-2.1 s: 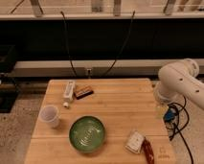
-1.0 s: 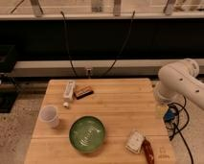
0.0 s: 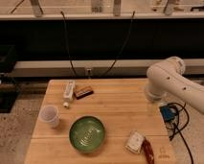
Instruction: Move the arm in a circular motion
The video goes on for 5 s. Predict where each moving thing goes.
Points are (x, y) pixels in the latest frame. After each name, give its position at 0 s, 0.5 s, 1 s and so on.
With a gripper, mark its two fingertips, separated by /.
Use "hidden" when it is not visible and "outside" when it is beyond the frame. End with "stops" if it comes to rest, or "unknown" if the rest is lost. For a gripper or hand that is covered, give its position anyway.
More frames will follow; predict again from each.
robot's right gripper: (149, 117)/(143, 94) (143, 114)/(138, 92) (141, 114)/(136, 92) (138, 113)/(134, 92) (137, 114)/(132, 92) (136, 114)/(132, 93) (134, 114)/(131, 93) (133, 114)/(129, 92) (132, 113)/(128, 91) stops

